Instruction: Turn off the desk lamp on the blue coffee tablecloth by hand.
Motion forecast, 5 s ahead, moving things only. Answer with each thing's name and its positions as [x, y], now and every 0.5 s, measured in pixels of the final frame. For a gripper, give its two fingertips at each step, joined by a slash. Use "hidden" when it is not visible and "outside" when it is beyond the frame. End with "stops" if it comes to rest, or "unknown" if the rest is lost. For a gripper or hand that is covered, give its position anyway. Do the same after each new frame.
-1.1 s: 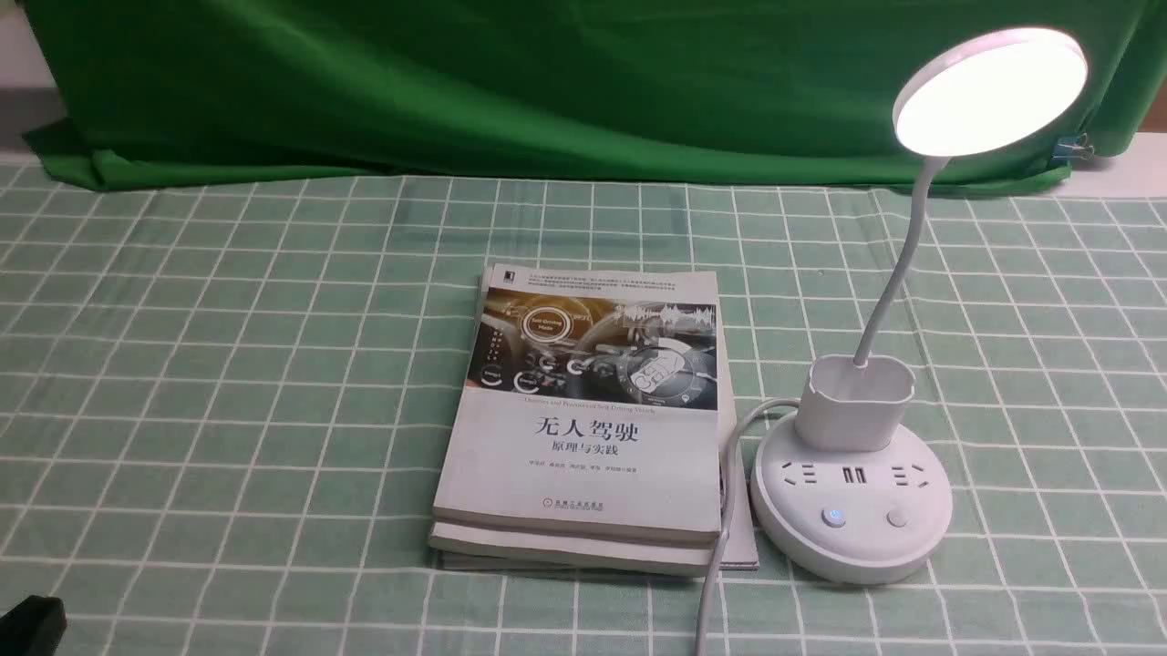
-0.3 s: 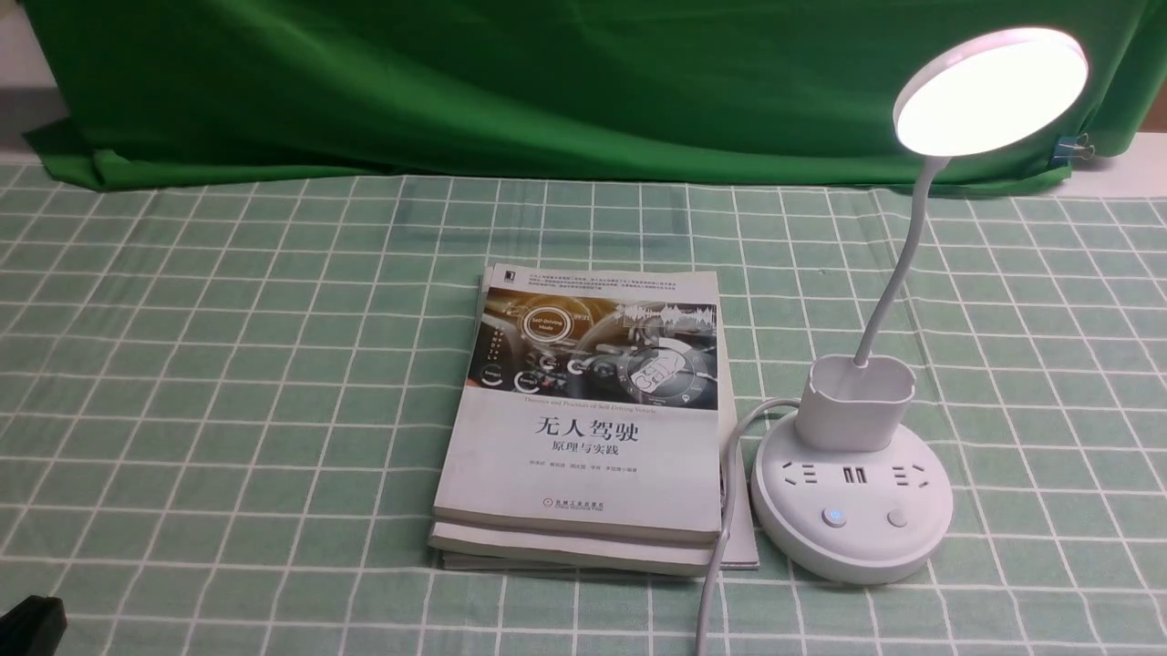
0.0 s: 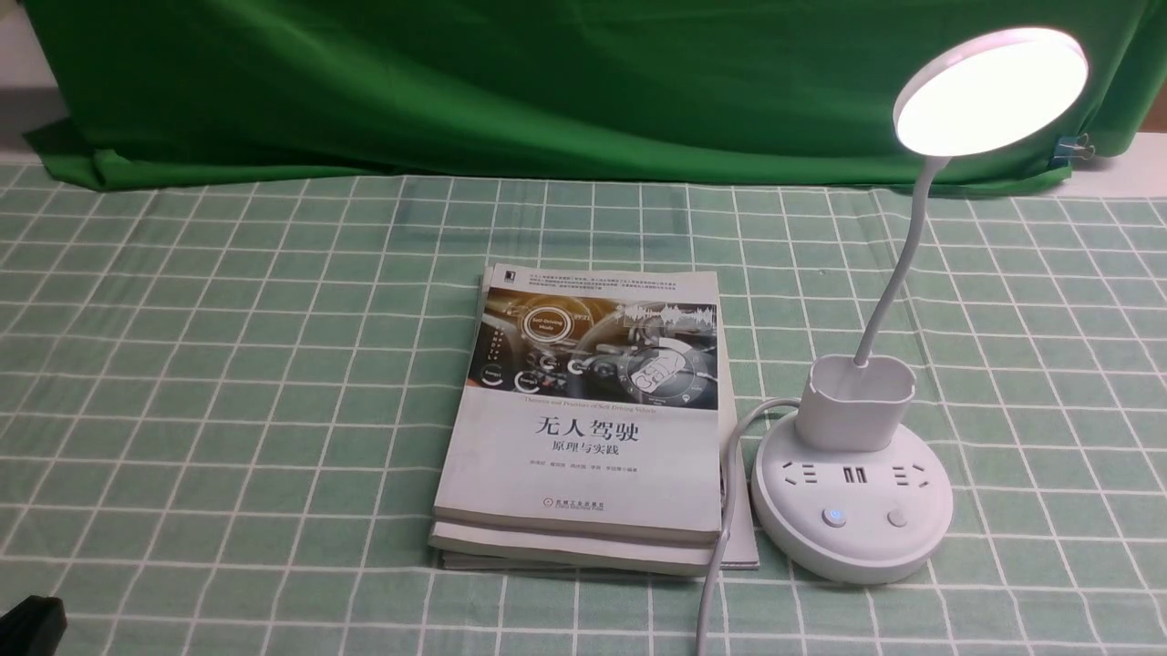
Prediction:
robot's right gripper: outside outside outside [1004, 510]/[1008, 510] [893, 495]/[897, 494] [892, 505]/[896, 504] [886, 501]/[890, 500] [887, 480]/[891, 479] [890, 512]/[895, 511] [896, 479]/[901, 478] [905, 476]/[910, 476]

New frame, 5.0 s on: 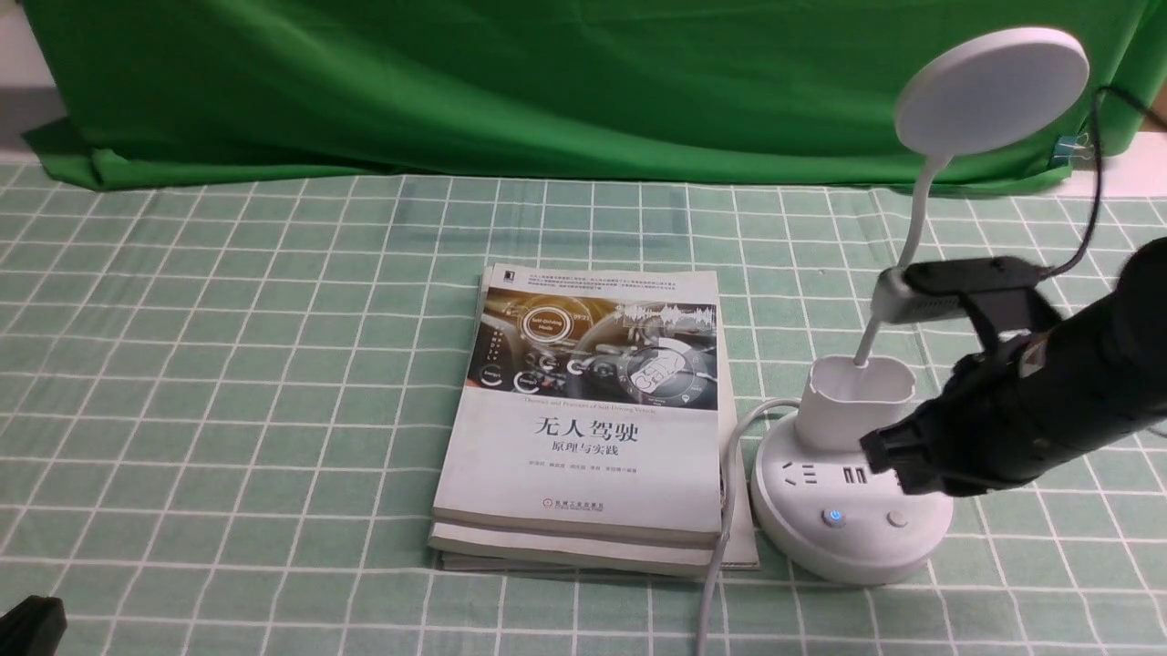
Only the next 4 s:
robot's right gripper: [910, 474]/[915, 474] [1045, 539]/[1051, 537] [1135, 583]/[1147, 581] outside outside outside outside stops

